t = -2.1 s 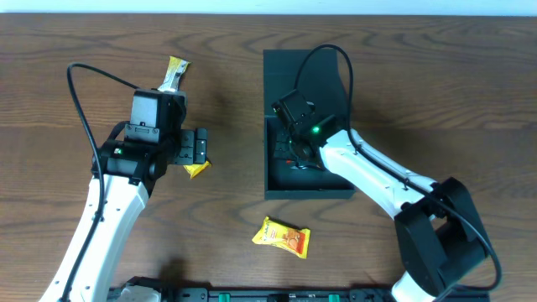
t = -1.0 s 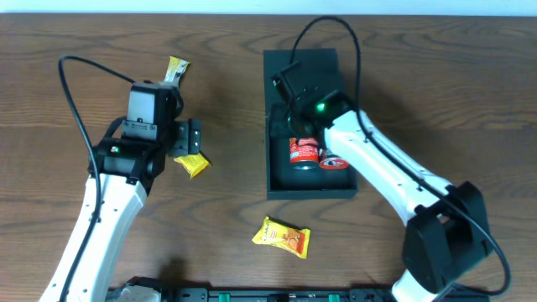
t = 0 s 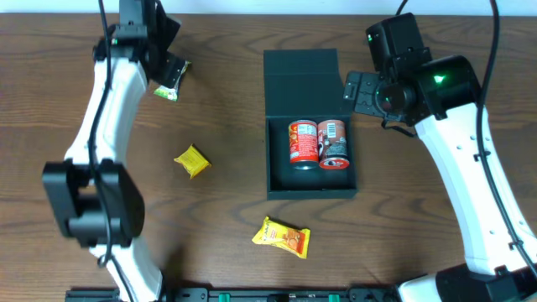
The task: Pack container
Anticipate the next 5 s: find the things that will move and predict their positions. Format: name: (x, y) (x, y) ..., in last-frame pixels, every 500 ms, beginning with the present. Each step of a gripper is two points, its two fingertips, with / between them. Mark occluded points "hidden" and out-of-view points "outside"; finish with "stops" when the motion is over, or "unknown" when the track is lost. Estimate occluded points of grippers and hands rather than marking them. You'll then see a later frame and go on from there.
left gripper: (180, 74)/(141, 55) (183, 86)/(157, 71) (185, 86)/(160, 72) (183, 85)/(162, 74) (181, 84)/(164, 76) (178, 82)/(163, 76) (176, 79)/(160, 74) (179, 78)/(155, 69) (179, 81)/(155, 68) stops

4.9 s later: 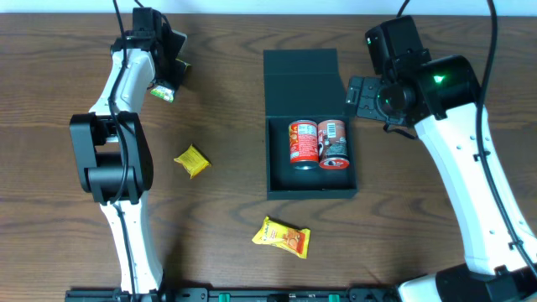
green and yellow snack bar: (171, 81) (171, 81) (171, 81) (171, 81) (171, 81) (169, 78) (168, 74) (174, 75) (199, 82) (239, 107) (269, 133)
left gripper: (180, 83)/(156, 70) (179, 82)/(156, 70) (181, 85)/(159, 73) (182, 86)/(161, 75) (179, 84)/(164, 78) (177, 81)/(164, 76) (176, 77)/(162, 73) (181, 77)/(168, 74) (207, 84)/(193, 81) (248, 109)/(232, 105) (278, 135)/(262, 130)
right gripper: (348, 90)/(404, 96) (348, 90)/(404, 96) (348, 90)/(404, 96) (348, 90)/(404, 96) (348, 90)/(404, 96) (348, 89)/(404, 96) (348, 87)/(404, 94) (369, 81)/(423, 93) (395, 79)/(446, 98) (404, 78)/(453, 100) (404, 77)/(453, 99)

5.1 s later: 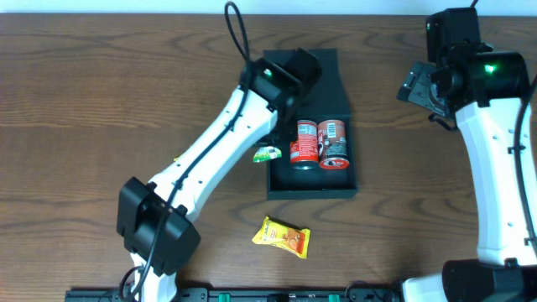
green and yellow snack bar: (275, 138) (279, 155) (281, 164) stops
left gripper: (284, 140)/(268, 135) (288, 153)/(274, 146) (266, 140)/(241, 130) (204, 88)/(152, 76) (176, 75)/(119, 70) (164, 73)/(107, 73) stops
right gripper: (404, 77)/(453, 99) (404, 81)/(453, 102) (381, 94)/(431, 107) (324, 119)/(376, 118) (294, 126)/(331, 123) (277, 133)/(301, 133) (273, 140)/(292, 143) (270, 139)/(291, 142) (269, 141)/(290, 146) (268, 145)/(288, 149) (270, 148)/(287, 152)

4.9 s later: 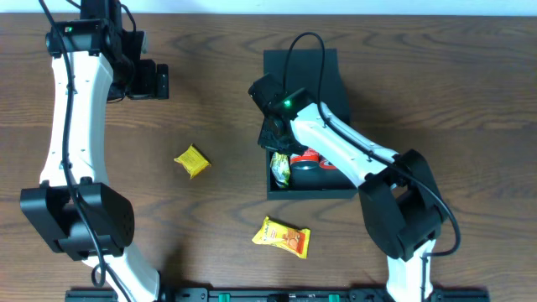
green and yellow snack bar: (279, 164) (280, 163) (280, 157) (280, 149) (282, 147) stops
left gripper: (164, 73)/(107, 73) (164, 73)/(107, 73) (164, 73)/(107, 73) (164, 73)/(107, 73) (164, 75)/(107, 75) (157, 70)/(94, 70) (133, 87)/(47, 87) (137, 158)/(35, 166) (149, 166)/(41, 174) (152, 161)/(42, 169) (150, 160)/(42, 169)
right gripper: (269, 148)/(288, 152) (272, 147)/(284, 149) (273, 139)/(282, 141) (273, 131)/(283, 133) (271, 128)/(286, 131) (282, 124)/(302, 127) (298, 161)/(322, 152) (302, 240)/(319, 209) (289, 256)/(303, 217) (284, 254)/(297, 215) (287, 258)/(298, 217)

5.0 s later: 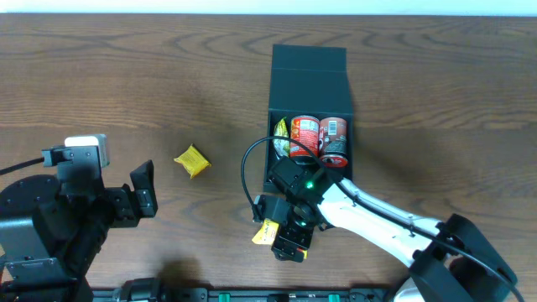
yellow and orange biscuit packet: (282, 237) (282, 237) (282, 237) (282, 237) (282, 236) (282, 236) (283, 235) (273, 223) (259, 212) (253, 193) (263, 163)
right gripper: (287, 258)/(298, 217) (284, 256)/(296, 217) (283, 249)/(294, 222) (283, 245)/(293, 225) (283, 242)/(292, 226) (283, 241)/(292, 226) (283, 240)/(293, 226) (274, 228)/(283, 214) (262, 216)/(272, 202) (256, 197)/(268, 184) (262, 163)/(278, 156)

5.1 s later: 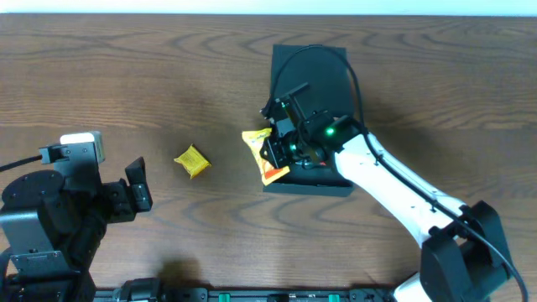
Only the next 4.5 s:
yellow and orange biscuit packet: (266, 156) (282, 145) (288, 138) (290, 134) (287, 131) (287, 131) (284, 133) stops
left gripper: (142, 157)/(36, 166) (140, 150)/(40, 159) (138, 146)/(38, 155) (137, 142)/(36, 152) (137, 138)/(34, 150) (137, 136)/(32, 149) (136, 133)/(31, 147) (136, 132)/(31, 146) (137, 129)/(34, 142) (137, 129)/(34, 142)
right gripper: (264, 156)/(280, 149) (277, 143)/(293, 141) (281, 136)/(297, 137) (281, 133)/(298, 135) (279, 132)/(295, 133) (278, 132)/(295, 134) (275, 135)/(292, 137) (274, 137)/(293, 138) (274, 131)/(301, 133) (278, 129)/(305, 133)

